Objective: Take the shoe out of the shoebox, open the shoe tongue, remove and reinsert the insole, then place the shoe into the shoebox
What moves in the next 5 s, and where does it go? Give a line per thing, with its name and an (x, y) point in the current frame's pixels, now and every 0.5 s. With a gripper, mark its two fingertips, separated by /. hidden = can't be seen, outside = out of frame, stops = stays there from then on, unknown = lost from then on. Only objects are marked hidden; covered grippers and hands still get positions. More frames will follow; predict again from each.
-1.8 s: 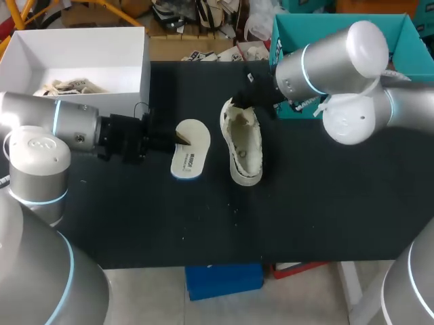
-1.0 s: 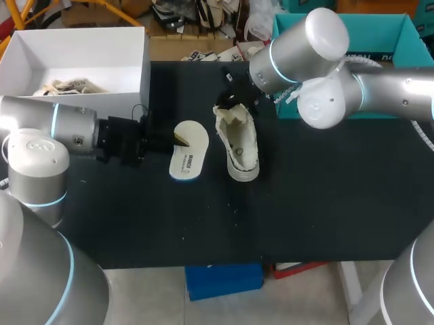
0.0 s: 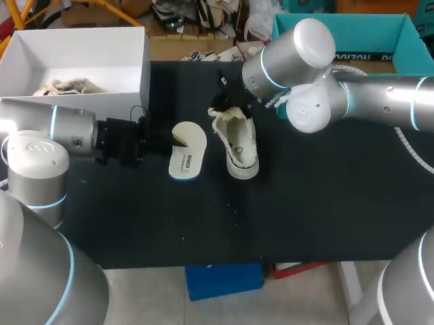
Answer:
white insole with blue underside: (188, 151) (191, 151) (197, 150) (200, 149) (207, 149) (219, 149) (232, 154) (237, 160) (239, 164) (239, 164) (242, 157)
robot's left gripper: (186, 145)/(186, 147) (190, 145)/(189, 147) (195, 144)/(195, 146) (198, 143)/(197, 145) (205, 142)/(205, 144) (219, 144)/(218, 146) (232, 149)/(231, 150) (235, 152)/(235, 154) (238, 162)/(237, 164) (237, 162)/(236, 164) (240, 154)/(240, 155)
robot's right gripper: (213, 107)/(213, 107) (212, 100)/(220, 114) (219, 91)/(232, 120) (224, 86)/(237, 116) (237, 98)/(249, 130) (249, 115)/(255, 149) (266, 117)/(272, 150) (276, 116)/(284, 151) stops

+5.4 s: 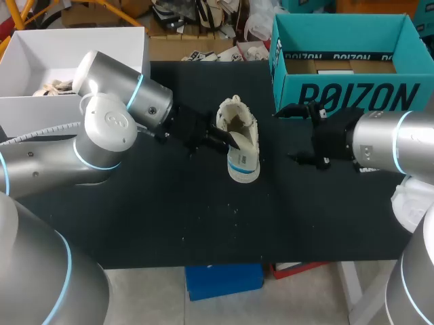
white insole with blue underside: (242, 152) (242, 153) (242, 154) (242, 153) (243, 150) (243, 147) (243, 147) (243, 147) (243, 146) stops
robot's left gripper: (240, 149)/(239, 151) (238, 143)/(238, 144) (245, 137)/(238, 148) (243, 148)/(235, 158) (238, 156)/(237, 157) (238, 152)/(238, 152) (237, 151)/(237, 152) (236, 145)/(236, 146) (246, 140)/(234, 156) (240, 157)/(238, 158) (240, 151)/(239, 152)

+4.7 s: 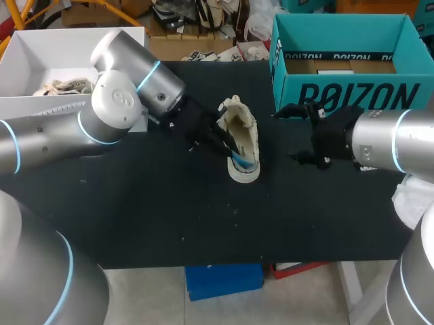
robot's left gripper: (240, 154)/(238, 155) (241, 149)/(240, 151) (243, 149)/(242, 150) (253, 140)/(238, 157) (244, 150)/(239, 155) (240, 157)/(240, 157) (243, 158)/(243, 158) (246, 161)/(246, 161) (246, 165)/(246, 165) (255, 159)/(255, 159) (244, 145)/(244, 145)

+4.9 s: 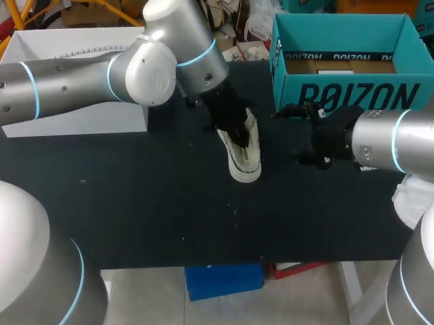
robot's left gripper: (248, 147)/(248, 147) (230, 136)/(230, 136) (223, 130)/(217, 134) (219, 120)/(219, 120) (218, 100)/(218, 100) (236, 101)/(236, 101) (244, 124)/(244, 124) (229, 125)/(229, 125) (218, 117)/(210, 124) (225, 124)/(216, 130) (225, 133)/(216, 139)

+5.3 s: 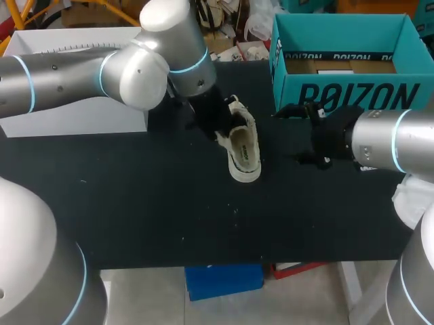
beige sneaker: (239, 139) (239, 139) (239, 139) (239, 139) (242, 133) (230, 116) (204, 89) (150, 73) (92, 61) (58, 47) (53, 43)
white insole with blue underside: (241, 143) (241, 143) (241, 143) (241, 143) (244, 138) (232, 122) (207, 95) hidden hidden hidden hidden
robot's left gripper: (227, 137)/(220, 141) (233, 132)/(226, 137) (231, 138)/(224, 143) (233, 141)/(227, 144) (233, 138)/(232, 138) (222, 121)/(221, 121) (193, 93)/(192, 94) (138, 78)/(137, 79) (88, 71)/(88, 72) (54, 59)/(53, 60) (55, 52)/(54, 53)

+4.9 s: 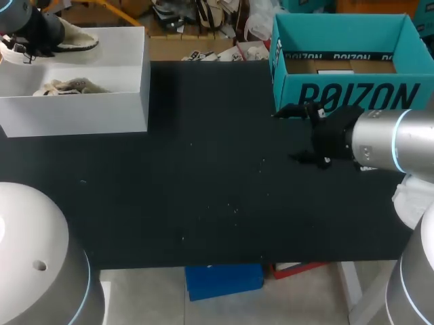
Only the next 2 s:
beige sneaker: (50, 42) (68, 47) (82, 53) (85, 58) (82, 62)
robot's left gripper: (52, 53)/(51, 54) (71, 53)/(71, 54) (84, 60)/(84, 61) (86, 66)/(86, 67) (83, 68)/(83, 71)

